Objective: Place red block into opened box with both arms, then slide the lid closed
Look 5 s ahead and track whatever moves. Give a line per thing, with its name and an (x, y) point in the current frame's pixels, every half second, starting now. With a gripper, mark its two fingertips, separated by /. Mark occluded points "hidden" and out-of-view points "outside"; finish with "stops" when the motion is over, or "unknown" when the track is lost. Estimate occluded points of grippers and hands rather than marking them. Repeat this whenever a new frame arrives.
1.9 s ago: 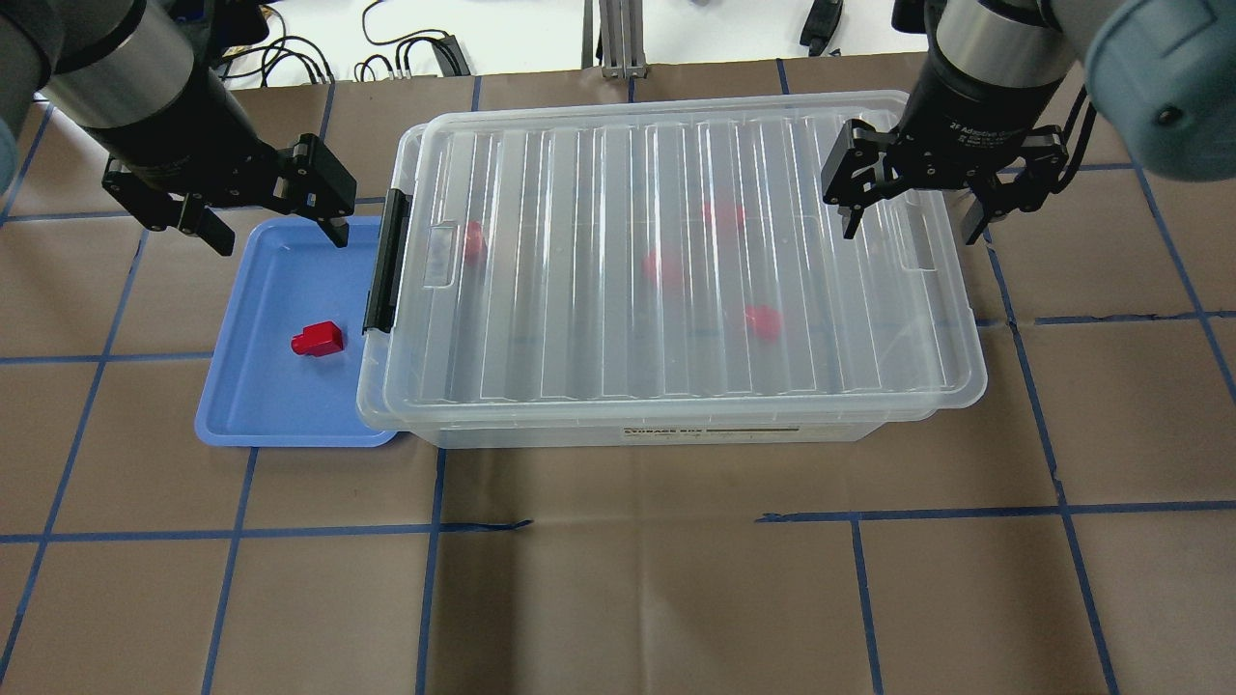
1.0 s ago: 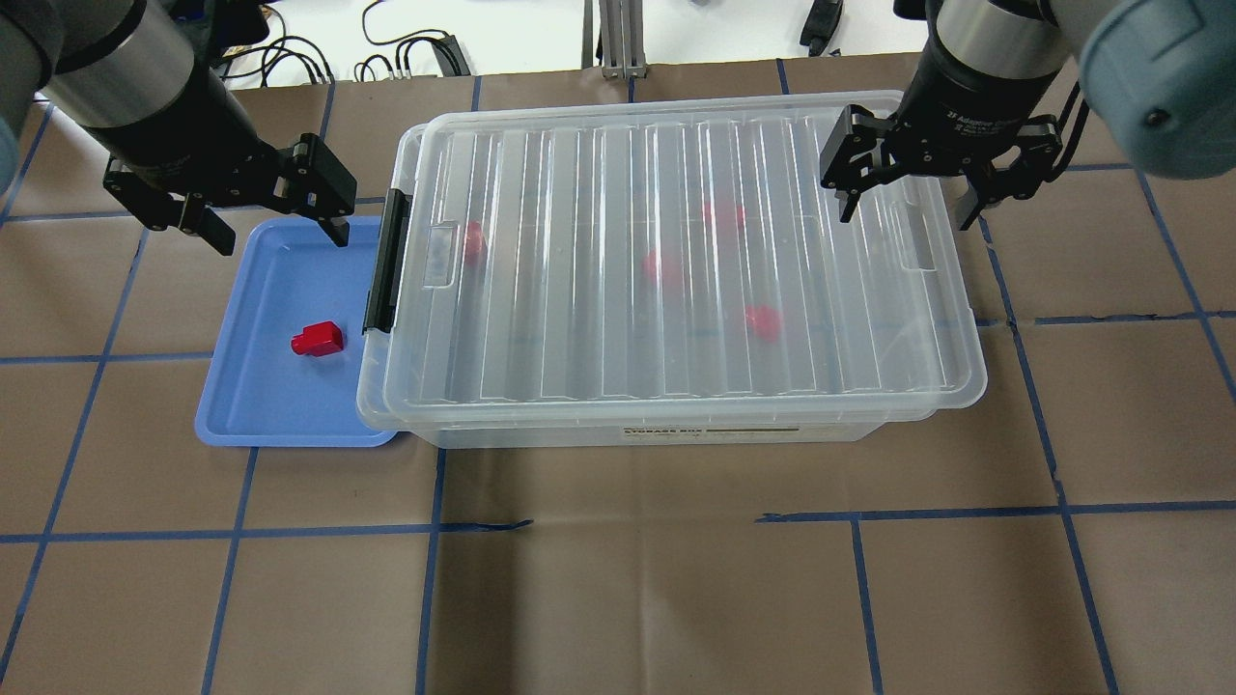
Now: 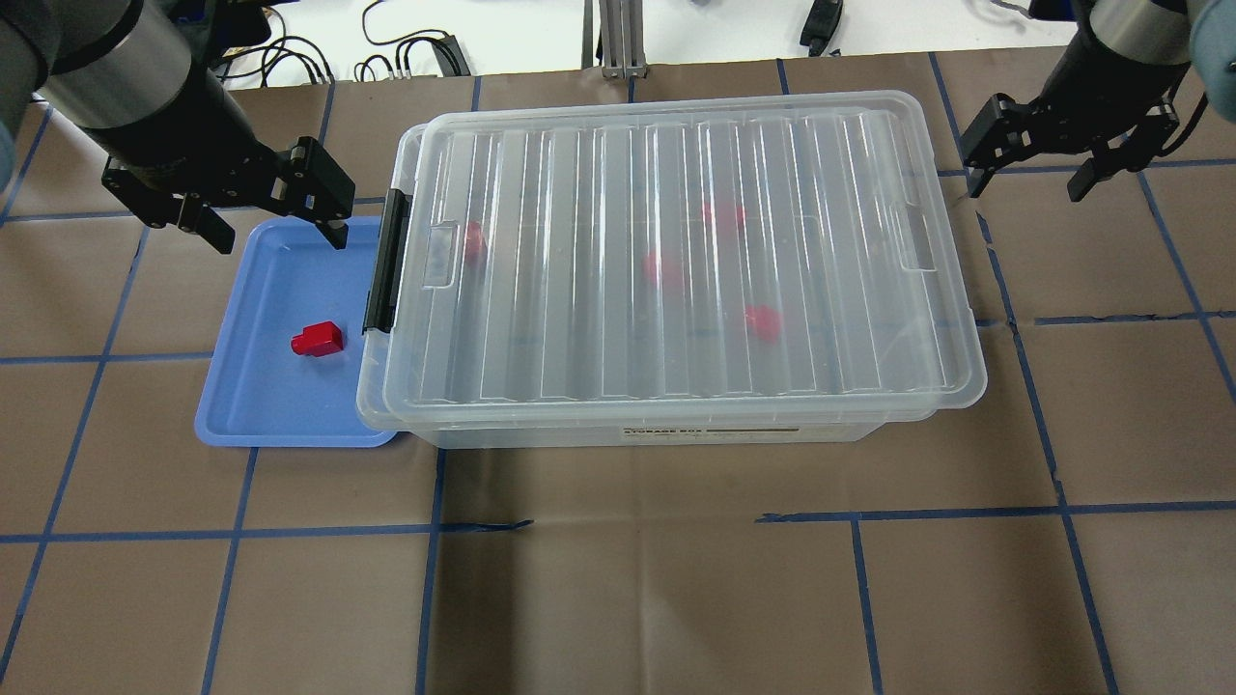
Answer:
red block: (319, 340) (319, 340) (319, 340) (319, 340) (319, 340) (319, 340) (319, 340) (319, 340) (314, 331) (334, 308) (375, 281)
clear ribbed plastic lid: (676, 261) (676, 261) (676, 261) (676, 261) (681, 261) (706, 261) (743, 259) (793, 259) (840, 261) (860, 261) (863, 260)
robot's left gripper: (236, 244)/(340, 240) (223, 236)/(317, 255) (225, 234)/(285, 287) (234, 249)/(241, 322) (235, 282)/(227, 351) (251, 292)/(247, 354) (294, 311)/(292, 367) (312, 315)/(310, 367) (313, 325)/(313, 348) (297, 300)/(296, 324) (334, 264)/(329, 291)
robot's right gripper: (974, 190)/(1069, 193) (953, 221)/(1040, 225) (938, 243)/(1022, 248) (929, 252)/(1013, 253) (938, 240)/(1021, 237) (960, 239)/(1044, 234) (994, 240)/(1079, 235) (1040, 237)/(1125, 228) (1092, 244)/(1177, 236) (1118, 237)/(1207, 230) (1128, 188)/(1228, 187)

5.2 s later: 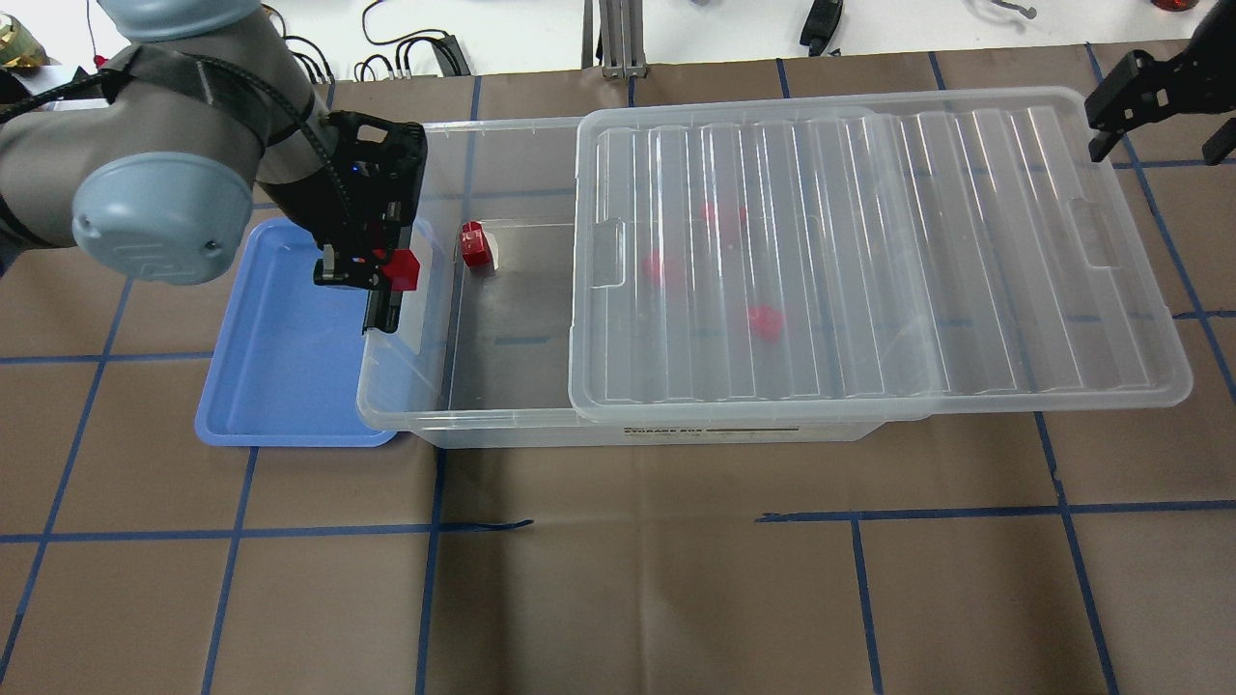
red block: (394, 268) (475, 303) (510, 335) stops
clear ribbed plastic lid: (865, 259) (865, 259) (865, 259) (865, 259) (865, 259) (865, 259) (865, 259) (865, 259) (865, 259) (856, 259) (818, 260)
robot's left gripper: (387, 260)/(382, 288) (473, 290)/(468, 315) (513, 327)/(509, 350) (514, 307)/(506, 355) (485, 260)/(473, 327) (403, 238)/(408, 313) (314, 224)/(378, 282) (281, 195)/(382, 199) stops
robot's right gripper: (1097, 155)/(1202, 158) (939, 130)/(1049, 133) (850, 164)/(959, 161) (837, 175)/(944, 174) (849, 165)/(956, 166) (980, 143)/(1084, 146) (1158, 166)/outside (1218, 233)/outside (1193, 255)/outside (1145, 263)/(1233, 267) (1101, 265)/(1187, 269)

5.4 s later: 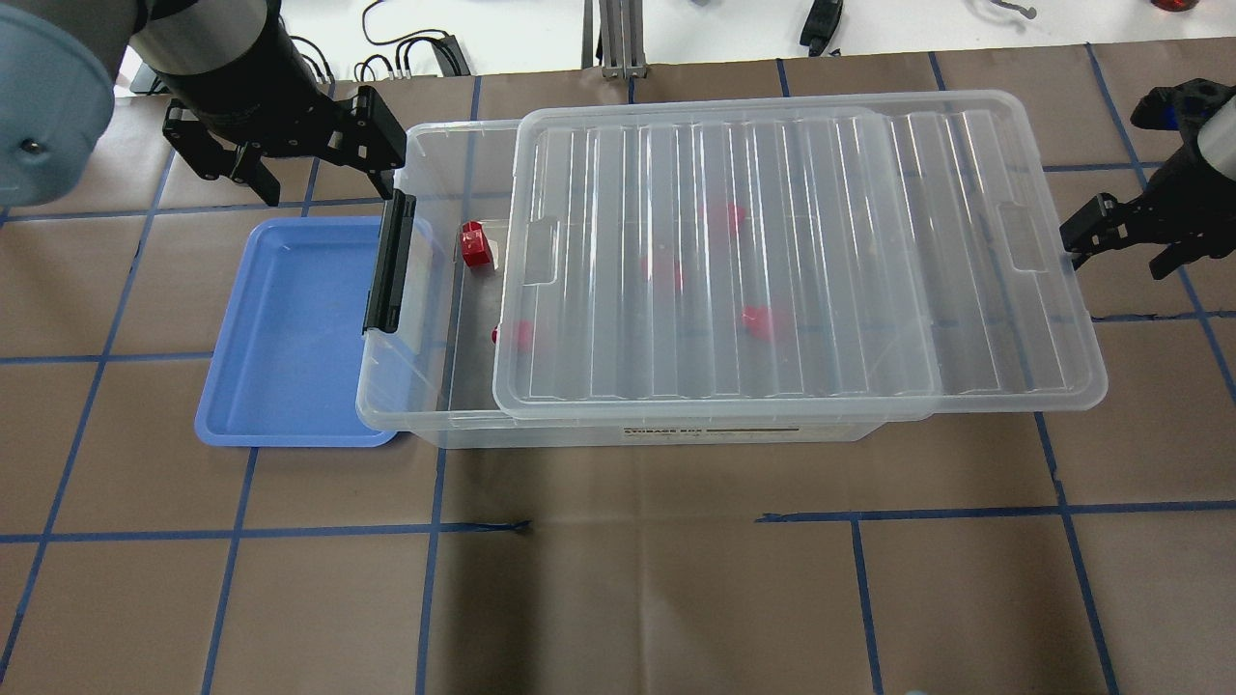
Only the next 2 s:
clear ribbed plastic lid: (788, 261) (737, 260) (686, 259) (666, 259) (664, 259)
robot's right gripper: (1068, 266)/(1153, 270) (1013, 261)/(1096, 266) (961, 254)/(1043, 261) (952, 237)/(1037, 243) (971, 182)/(1067, 188)

